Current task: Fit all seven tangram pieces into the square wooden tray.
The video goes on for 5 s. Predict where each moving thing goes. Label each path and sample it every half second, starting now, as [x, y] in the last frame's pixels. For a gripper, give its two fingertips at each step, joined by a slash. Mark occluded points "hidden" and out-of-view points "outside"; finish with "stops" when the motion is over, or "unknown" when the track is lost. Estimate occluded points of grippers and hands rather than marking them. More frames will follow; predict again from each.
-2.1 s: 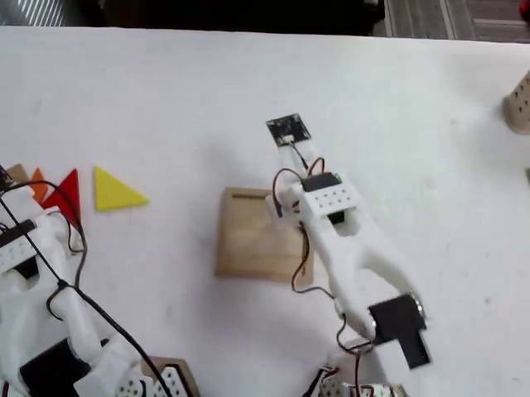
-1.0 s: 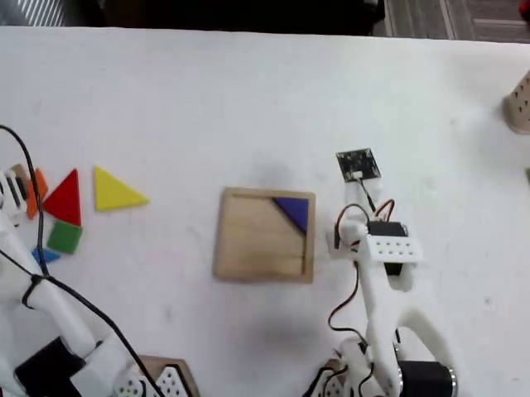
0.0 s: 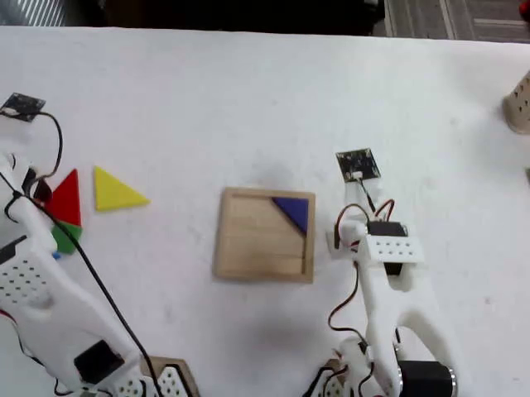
orange parallelogram: hidden hidden hidden [44, 198] [101, 210] [158, 222] [210, 231] [241, 226] [245, 229] stops
large red triangle: [66, 201] [70, 203] [74, 206] [81, 209] [81, 209] [81, 209] [80, 209] [80, 209] [80, 209] [80, 209] hidden
left gripper: [22, 205]/[49, 192] [24, 203]/[50, 192] [27, 200]/[52, 188] [32, 194]/[56, 184] [90, 204]/[114, 200] [148, 213]/[172, 216] [200, 219]/[224, 229] [230, 217]/[253, 228] [232, 218]/[258, 231] [155, 209]/[178, 211] [99, 211]/[123, 205]

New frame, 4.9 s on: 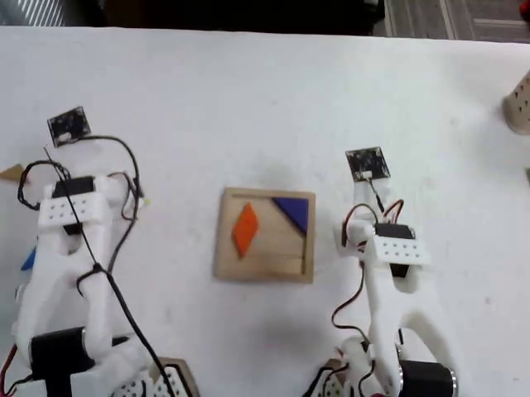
orange parallelogram: [245, 229] [245, 229] [245, 229] [258, 232] hidden [269, 241] [291, 252] [296, 251] [299, 251] [301, 251] hidden
purple triangle: [296, 210] [296, 210] [296, 210] [296, 210] [296, 210] [296, 210] hidden hidden [309, 217] stops
square wooden tray: [265, 235] [265, 235] [265, 235] [265, 235] [265, 235] [265, 235] [279, 241] stops
left gripper: [104, 211]/[127, 206] [83, 209]/[106, 203] [84, 209]/[107, 201] stops
right gripper: [354, 242]/[362, 241] [291, 243]/[299, 240] [243, 246]/[250, 241] [258, 243]/[266, 239] [255, 227]/[263, 223] [258, 241]/[266, 237] [278, 245]/[286, 241] [276, 269]/[284, 264] [276, 286]/[284, 281] [282, 278]/[290, 273] [290, 276]/[297, 271]

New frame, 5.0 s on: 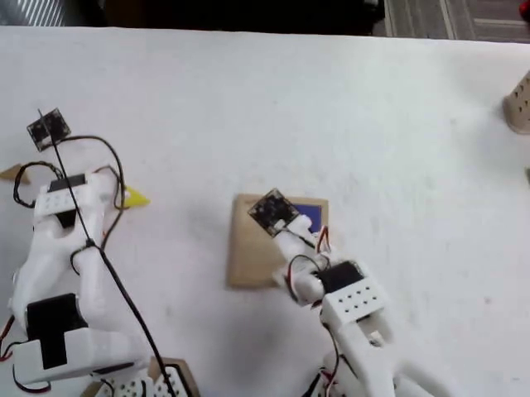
left gripper: [89, 208]/[111, 201] [91, 208]/[113, 200] [91, 208]/[113, 200] [91, 208]/[113, 200] [91, 208]/[113, 200] [91, 208]/[113, 200] [91, 208]/[113, 200] [91, 208]/[113, 200] [91, 208]/[113, 200] [55, 194]/[76, 183] [13, 176]/[27, 159]
right gripper: [290, 276]/[297, 271] [272, 245]/[280, 240] [295, 265]/[302, 260] [294, 256]/[301, 251] [297, 276]/[305, 271] [310, 270]/[317, 266] [305, 276]/[312, 271] [306, 276]/[313, 272] [319, 267]/[327, 264] [333, 264]/[341, 261] [339, 264]/[347, 261]

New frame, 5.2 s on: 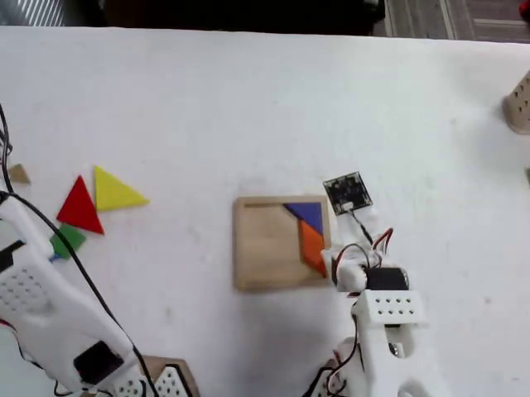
large red triangle: [80, 209] [80, 209] [80, 209] [80, 209] [80, 209] [80, 209] [80, 209] [80, 209] [80, 209] [86, 212] [91, 215]
left gripper: [0, 170]/[10, 151] [4, 177]/[17, 158] [4, 180]/[19, 161] [3, 180]/[17, 163] [2, 178]/[11, 150] [0, 176]/[5, 136] [2, 181]/[23, 155] [1, 182]/[18, 153] [0, 190]/[8, 175] [12, 200]/[29, 187] [23, 210]/[49, 199]

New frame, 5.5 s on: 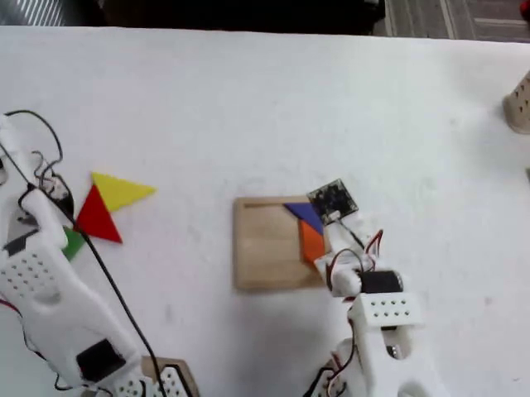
small blue triangle: hidden hidden hidden hidden hidden [32, 261] [41, 249] [49, 237] hidden hidden hidden
left gripper: [35, 220]/[70, 210] [30, 253]/[62, 237] [27, 273]/[55, 254] [25, 273]/[47, 255] [23, 273]/[39, 256] [25, 267]/[39, 251] [33, 253]/[48, 239] [40, 238]/[58, 227] [155, 212]/[171, 215] [231, 224]/[241, 237] [255, 232]/[263, 248]
right gripper: [333, 270]/[340, 265] [333, 270]/[340, 265] [333, 270]/[340, 266] [333, 270]/[340, 266] [332, 270]/[340, 266] [332, 270]/[340, 266] [332, 270]/[340, 266] [332, 270]/[340, 266] [354, 271]/[362, 268] [364, 270]/[373, 268] [365, 270]/[373, 268]

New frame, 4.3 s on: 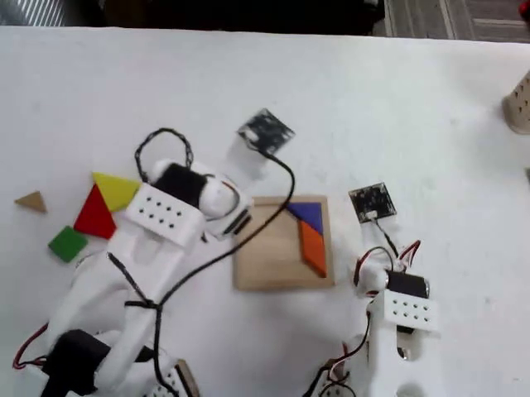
small blue triangle: hidden hidden hidden [265, 243] [265, 243] [265, 243] [265, 243] hidden [272, 222] [272, 221] [270, 216]
left gripper: [219, 221]/[232, 232] [248, 229]/[256, 243] [258, 229]/[266, 247] [207, 210]/[222, 221] [83, 214]/[103, 208] [72, 221]/[93, 214] stops
right gripper: [364, 270]/[373, 268] [364, 270]/[373, 268] [365, 270]/[373, 268] [366, 270]/[374, 267] [355, 266]/[363, 264] [295, 266]/[303, 261] [263, 258]/[271, 253] [263, 241]/[270, 236] [277, 243]/[285, 239] [281, 249]/[289, 245] [279, 238]/[286, 234]

